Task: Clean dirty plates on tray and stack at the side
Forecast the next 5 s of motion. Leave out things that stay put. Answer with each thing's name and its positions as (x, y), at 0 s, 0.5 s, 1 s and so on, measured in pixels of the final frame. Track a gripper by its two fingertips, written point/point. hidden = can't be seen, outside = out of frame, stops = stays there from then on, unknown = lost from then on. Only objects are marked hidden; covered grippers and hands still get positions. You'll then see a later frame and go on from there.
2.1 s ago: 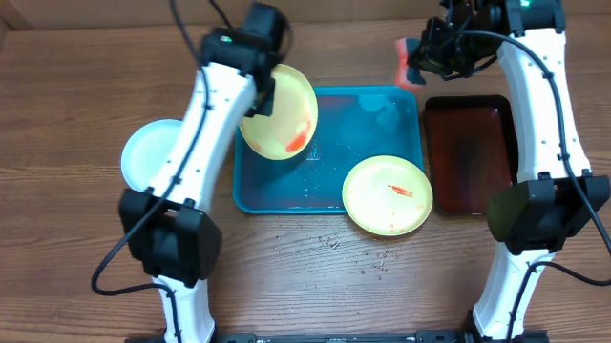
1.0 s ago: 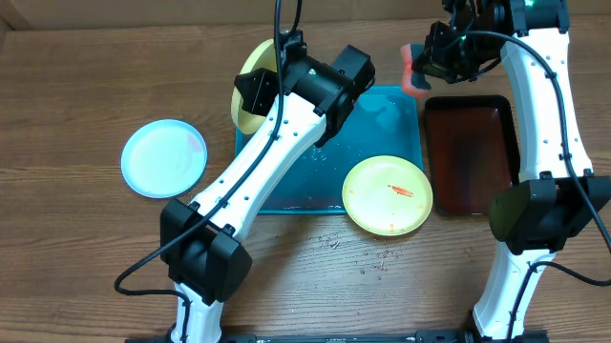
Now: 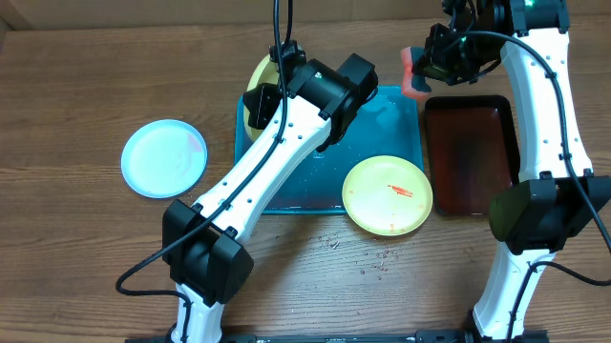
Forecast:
yellow plate: (269, 96) (281, 105) (284, 117) (207, 122) (159, 142) (166, 153) (175, 154) stops
robot's left gripper: (246, 100)/(246, 100) (254, 111)/(255, 111) (240, 111)/(241, 111) (156, 129)/(156, 129) (109, 166)/(110, 166) (140, 176)/(141, 175) (115, 148)/(134, 135) (255, 114)/(274, 110) (331, 149)/(351, 149) (335, 181)/(352, 181) (344, 188)/(357, 188)

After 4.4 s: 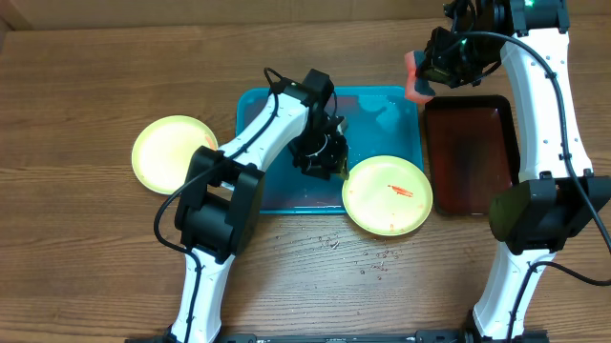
yellow plate: (387, 195) (387, 195) (387, 195) (380, 191) (327, 152) (330, 154) (333, 154) (336, 157) (336, 159) (329, 157) (322, 154)
red and green sponge: (419, 76) (419, 77) (419, 77) (419, 77) (384, 92) (354, 135) (357, 150) (347, 156) (354, 157) (362, 149) (343, 148)
robot's left gripper: (331, 178)/(348, 177) (344, 187)/(357, 188) (344, 191)/(353, 191) (337, 186)/(337, 186) (289, 151)/(289, 151) (293, 156)/(293, 156) (297, 156)/(297, 156) (297, 155)/(297, 155) (302, 156)/(302, 156) (288, 154)/(289, 154) (283, 153)/(283, 153)
robot's right gripper: (418, 77)/(418, 77) (419, 78)/(419, 78) (419, 78)/(419, 78) (418, 78)/(419, 78) (379, 95)/(380, 96) (350, 137)/(350, 137) (359, 154)/(359, 154) (340, 154)/(340, 154) (345, 168)/(345, 168) (362, 143)/(362, 143) (335, 147)/(335, 147)

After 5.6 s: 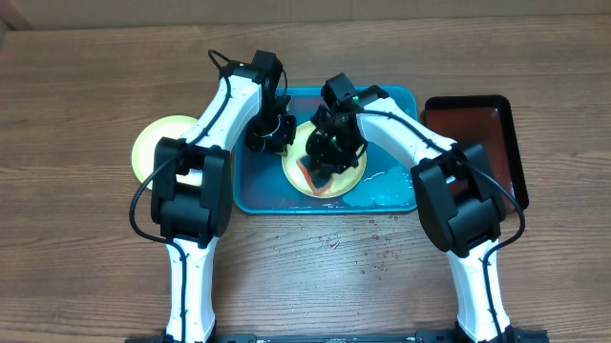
yellow plate: (324, 158) (325, 153) (327, 150) (332, 152) (337, 154) (337, 152) (330, 147) (330, 146) (331, 146) (332, 150) (306, 141)
red and green sponge: (315, 175) (334, 157) (349, 144) (352, 155) (354, 166) (360, 140) (324, 145) (347, 106) (371, 92) (364, 109) (365, 109)
robot's left gripper: (285, 154)/(286, 154) (290, 153)/(290, 153) (285, 153)/(285, 153) (285, 153)/(285, 153) (295, 154)/(295, 154) (295, 154)/(295, 154) (289, 153)/(290, 152) (288, 145)/(294, 144) (293, 141)/(299, 140) (297, 146)/(297, 146) (262, 128)/(262, 128)
robot's right gripper: (314, 178)/(314, 178) (359, 154)/(359, 154) (332, 139)/(332, 139) (306, 170)/(306, 170) (352, 168)/(352, 168) (360, 138)/(360, 138) (319, 144)/(319, 144) (340, 106)/(344, 106) (368, 89)/(372, 90) (368, 91)/(374, 93) (370, 95)/(378, 96)

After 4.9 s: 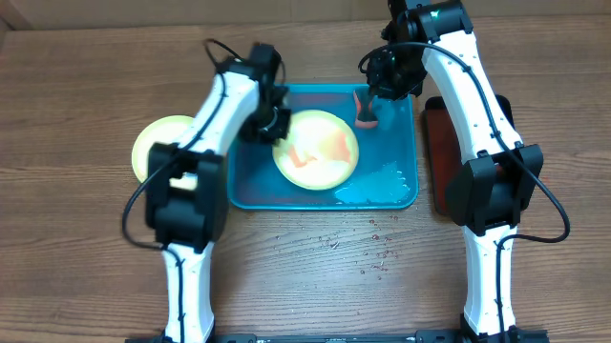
yellow plate: (316, 150) (267, 108) (238, 106) (235, 107) (241, 100) (242, 88) (258, 82) (265, 77) (260, 86) (257, 95) (232, 103)
red and green sponge: (365, 109) (365, 109) (365, 109) (365, 109) (367, 113) (384, 82) (437, 34) (459, 43) (471, 100) (479, 152) (474, 160)
robot's left gripper: (276, 142)/(276, 142) (220, 100)/(220, 100) (186, 99)/(186, 99) (189, 96)/(189, 96) (197, 90)/(197, 90) (208, 81)/(208, 81) (234, 85)/(234, 85) (242, 80)/(242, 80) (223, 81)/(224, 81) (229, 90)/(229, 90) (236, 95)/(236, 95)
robot's right gripper: (370, 96)/(378, 98) (366, 101)/(376, 102) (360, 108)/(370, 107) (363, 112)/(371, 111) (366, 116)/(367, 116) (387, 73)/(387, 73) (431, 41)/(431, 41) (475, 40)/(475, 40) (515, 100)/(516, 100) (479, 153)/(479, 153) (473, 167)/(473, 167)

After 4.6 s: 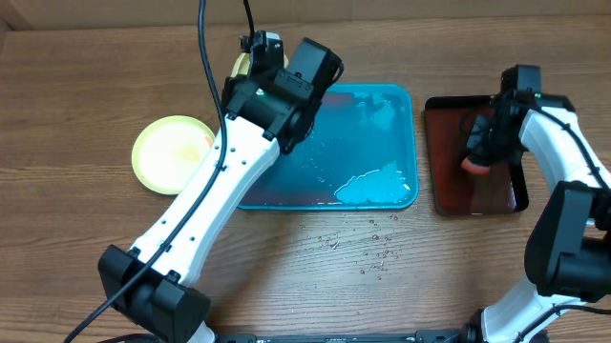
yellow plate: (259, 98) (226, 104) (193, 109) (175, 133) (159, 139) (171, 151) stops
red and green sponge: (476, 157) (473, 161) (470, 164) (470, 165) (470, 166) (470, 167) (470, 168) (468, 171) (461, 160) stops
robot's left gripper: (231, 89)/(232, 89) (228, 94)/(228, 94) (156, 103)/(157, 103) (128, 149)/(129, 149) (114, 157)/(114, 157) (138, 172)/(138, 172) (136, 180)/(150, 168) (96, 145)/(119, 129) (90, 96)/(120, 83) (92, 70)/(148, 56) (91, 70)/(147, 57)
robot's right gripper: (477, 158)/(477, 158) (472, 166)/(473, 166) (469, 166)/(469, 166) (468, 166)/(468, 166) (468, 167)/(468, 168) (468, 168)/(468, 168) (468, 169)/(468, 169) (466, 172)/(466, 172) (452, 150)/(492, 162) (498, 85)/(557, 99) (534, 108)/(608, 121)

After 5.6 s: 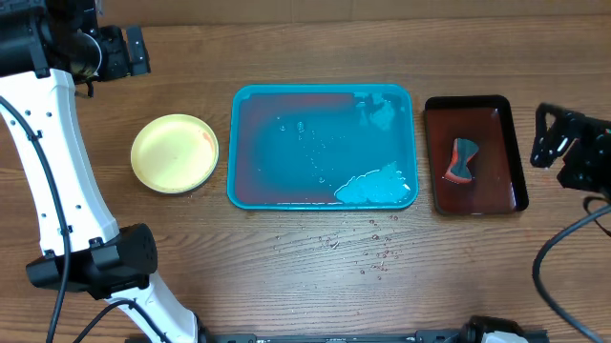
robot's left gripper: (91, 70)/(147, 57) (91, 70)/(146, 57) (91, 70)/(146, 57) (91, 70)/(146, 57) (91, 70)/(146, 57) (91, 70)/(146, 57) (70, 36)/(134, 26) (130, 100)/(188, 98) (150, 165)/(205, 166) (160, 196)/(214, 200) (162, 199)/(215, 203)
robot's right gripper: (535, 105)/outside (485, 157)/(552, 151) (445, 192)/(496, 182) (439, 198)/(491, 187) stops

